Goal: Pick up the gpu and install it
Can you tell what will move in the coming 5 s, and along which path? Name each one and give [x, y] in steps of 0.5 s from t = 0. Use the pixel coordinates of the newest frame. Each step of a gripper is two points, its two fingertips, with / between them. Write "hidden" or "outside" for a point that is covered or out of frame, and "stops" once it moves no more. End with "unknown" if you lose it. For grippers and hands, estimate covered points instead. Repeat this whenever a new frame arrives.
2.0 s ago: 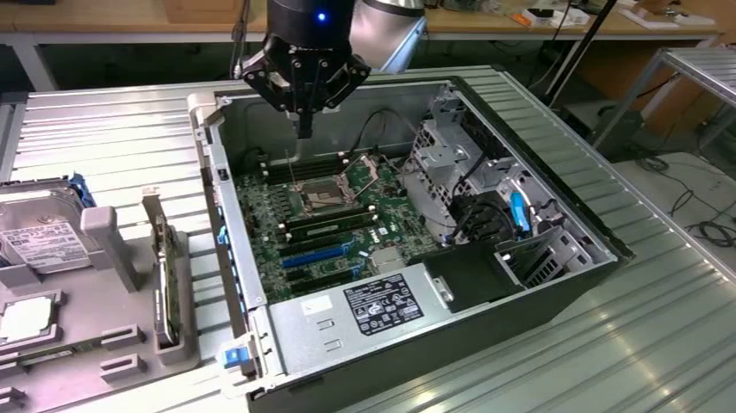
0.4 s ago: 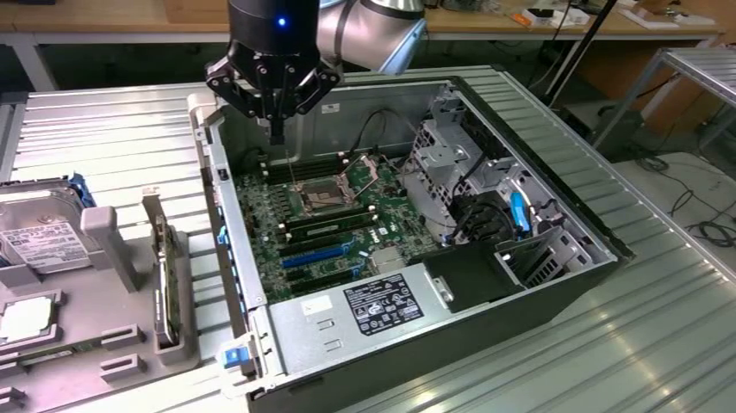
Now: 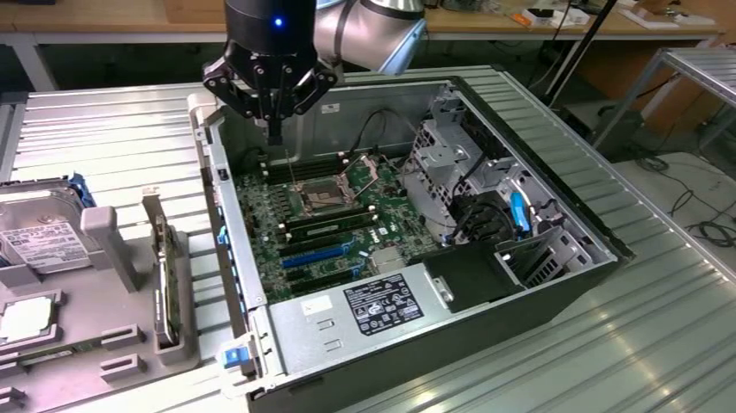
gripper: [275, 139]/[275, 139] [270, 140]/[270, 140] [264, 142]/[263, 142] [256, 143]/[256, 143] [245, 145]/[244, 145] [235, 147]/[234, 147] [226, 149]/[226, 149] [215, 151]/[215, 152] [201, 155]/[200, 156] [189, 164]/[188, 164] [177, 175]/[176, 175]

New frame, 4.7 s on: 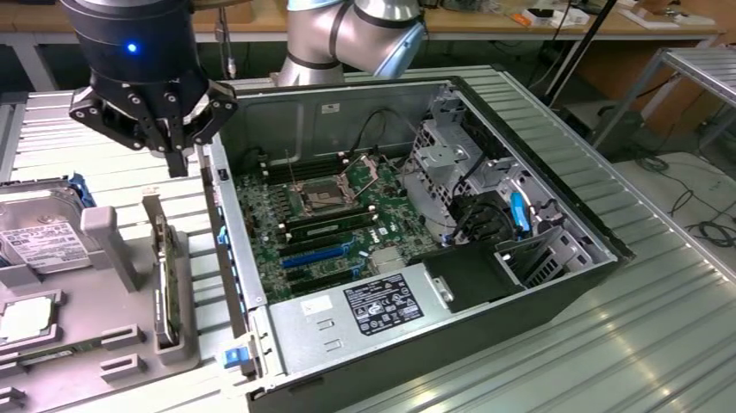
gripper: [183, 169]/[182, 169] [170, 180]/[169, 180] [157, 191]/[156, 191] [135, 201]/[135, 201] [125, 205]/[124, 205] [125, 205]/[124, 205] [130, 204]/[119, 206] [141, 203]/[108, 207] [141, 203]/[108, 207] [145, 202]/[103, 208] [148, 209]/[107, 215]

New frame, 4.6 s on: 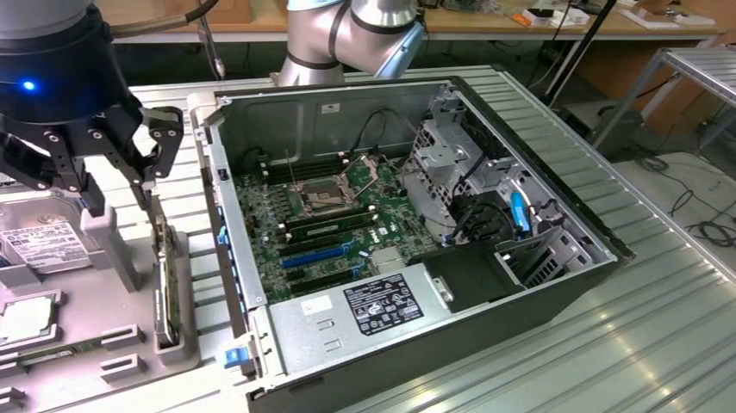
gripper: [145, 203]/[103, 208] [149, 212]/[108, 217] [152, 224]/[111, 230] [153, 229]/[113, 235] [158, 239]/[119, 245] [161, 247]/[124, 253] [164, 254]/[128, 260] [167, 260]/[131, 266] [171, 268]/[136, 275] [175, 278]/[140, 284] [177, 282]/[143, 289]

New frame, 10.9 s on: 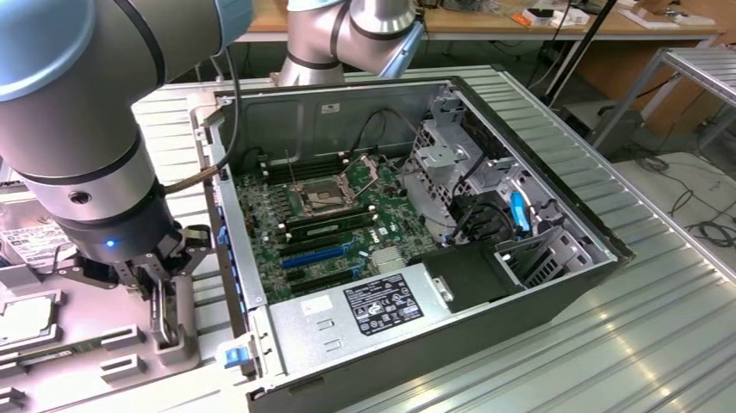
graphics card: [162, 279] [160, 277] [158, 275] [155, 272] [150, 268] [148, 265] [147, 263] [146, 261] [145, 258] stops
gripper: [171, 289]/[155, 293] [170, 286]/[153, 289] [168, 281]/[150, 285] [165, 275]/[147, 279] [161, 267]/[142, 271] [158, 263]/[140, 266] [158, 262]/[139, 265] [156, 257]/[137, 261] [154, 252]/[134, 256] [152, 249]/[133, 253] [151, 245]/[131, 249]

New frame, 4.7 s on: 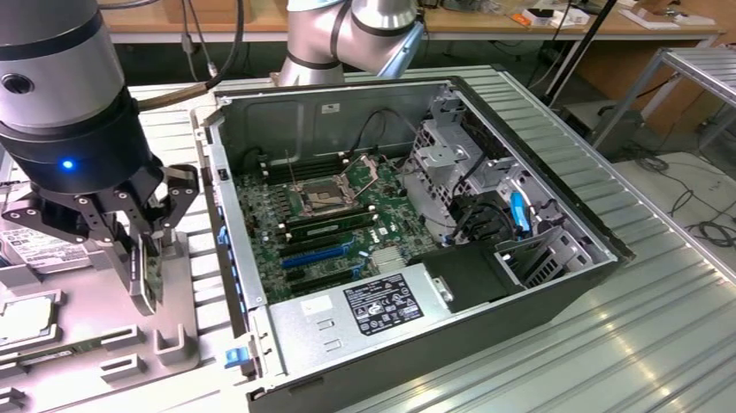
graphics card: [144, 255] [143, 253] [142, 251] [141, 249] [140, 247] [139, 247] [139, 245] [138, 243] stops
gripper: [152, 248]/[132, 252] [151, 245]/[131, 249] [151, 245]/[131, 249] [149, 242]/[129, 246] [148, 238]/[127, 242] [147, 237]/[126, 241] [147, 236]/[126, 240] stops

